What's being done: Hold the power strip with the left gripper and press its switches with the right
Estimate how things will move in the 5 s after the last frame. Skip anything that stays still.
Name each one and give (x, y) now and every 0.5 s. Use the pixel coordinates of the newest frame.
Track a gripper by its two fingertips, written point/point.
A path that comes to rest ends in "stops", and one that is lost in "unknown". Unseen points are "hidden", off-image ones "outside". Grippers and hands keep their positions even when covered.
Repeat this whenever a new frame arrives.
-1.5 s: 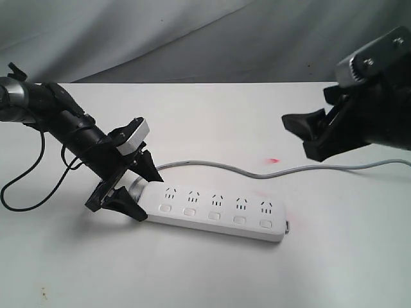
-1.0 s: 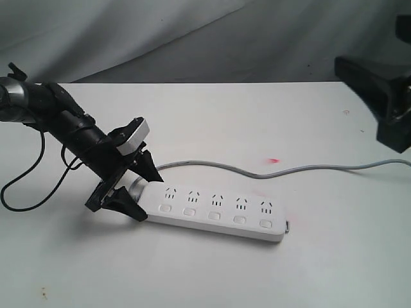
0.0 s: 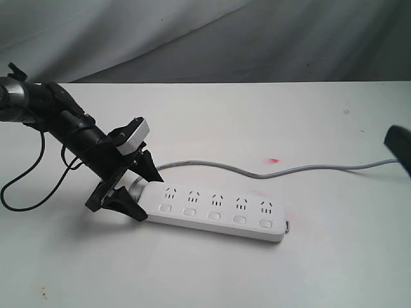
robot's right gripper: (385, 132)/outside outside outside outside outside outside outside outside outside outside outside

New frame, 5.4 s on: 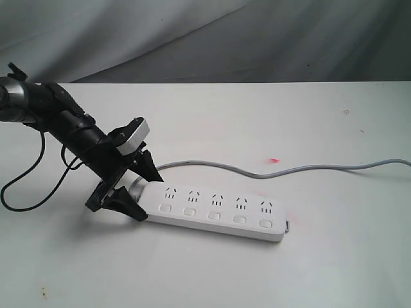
robot's left gripper: (162, 188)/(147, 218) (162, 188)/(147, 218) (164, 186)/(146, 221) (160, 154)/(145, 191) (94, 27)/(94, 28) outside outside stops

